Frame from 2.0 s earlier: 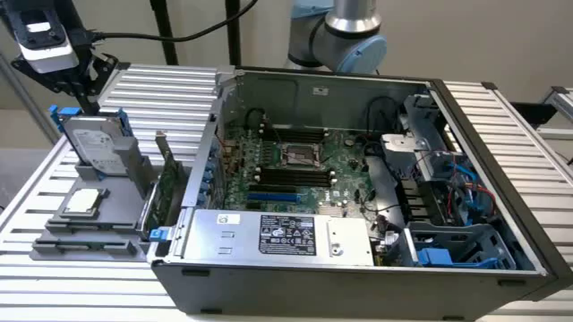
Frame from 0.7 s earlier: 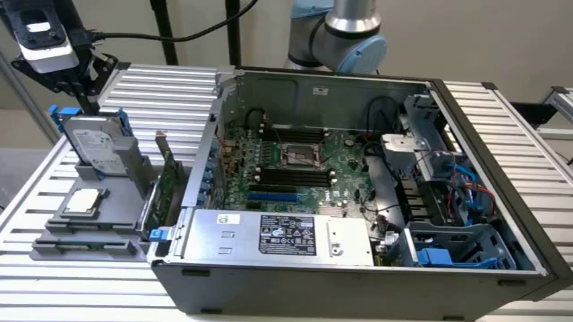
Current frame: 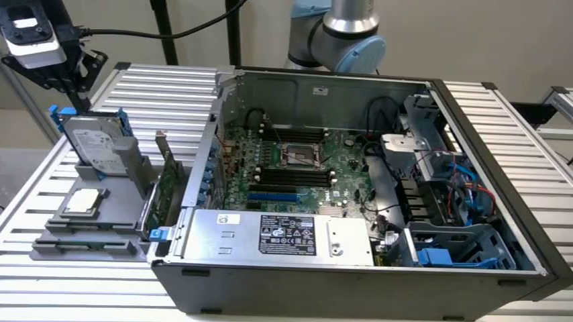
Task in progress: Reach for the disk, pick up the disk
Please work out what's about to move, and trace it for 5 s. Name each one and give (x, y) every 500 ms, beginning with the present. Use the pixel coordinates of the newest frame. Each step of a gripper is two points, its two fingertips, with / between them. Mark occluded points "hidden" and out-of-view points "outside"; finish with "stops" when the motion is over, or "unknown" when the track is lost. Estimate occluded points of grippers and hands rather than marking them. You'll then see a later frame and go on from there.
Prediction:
black two-finger gripper: (81, 110)/(86, 109) (72, 106)/(76, 105) (64, 103)/(68, 102) stops

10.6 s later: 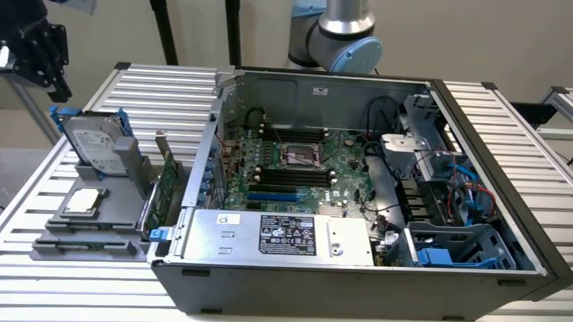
black two-finger gripper: (61, 101)/(64, 97) (58, 107)/(69, 95) (56, 114)/(72, 95) (60, 119)/(75, 100) (62, 123)/(78, 105) (65, 128)/(80, 110) (68, 132)/(82, 113) (70, 135)/(84, 116) stops

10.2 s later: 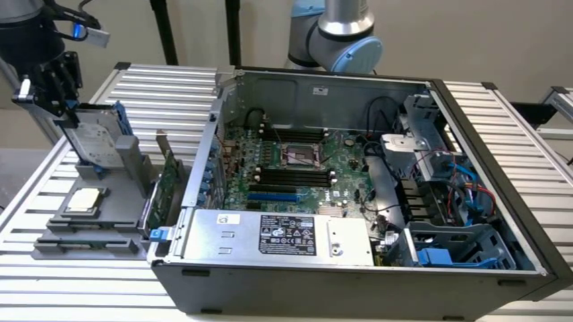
hard disk in blue caddy: (98, 139) (95, 133) (92, 125) (88, 116) (87, 106) (86, 96) (91, 85) (98, 74) (104, 63) (118, 57) (133, 55)
black two-finger gripper: (69, 128)/(75, 121) (65, 121)/(71, 114) (60, 112)/(66, 105) (54, 102)/(60, 96) (51, 91)/(58, 84) (49, 79)/(55, 73) (54, 67)/(60, 61) (60, 55)/(66, 49) (67, 43)/(72, 37) (81, 36)/(86, 31) (98, 32)/(102, 27)

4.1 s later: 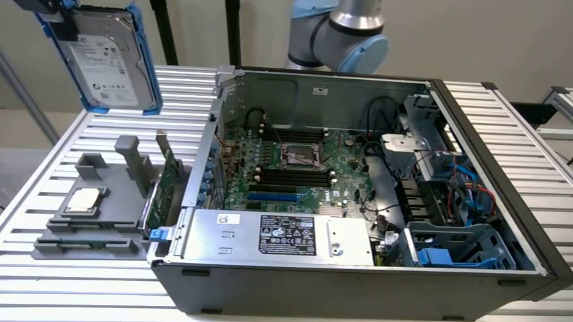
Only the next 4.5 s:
hard disk in blue caddy: (106, 61) (121, 56) (136, 55) (151, 55) (167, 56) (185, 59) (203, 62) (223, 65) (242, 69) (261, 73)
black two-finger gripper: (68, 40)/(73, 35) (85, 34)/(89, 30) (101, 32)/(106, 27) (118, 32)/(123, 28) (135, 34)/(139, 30) (154, 37)/(157, 32) (172, 41)/(175, 35) (192, 44)/(195, 39) (212, 48)/(214, 43) (233, 52)/(235, 47)

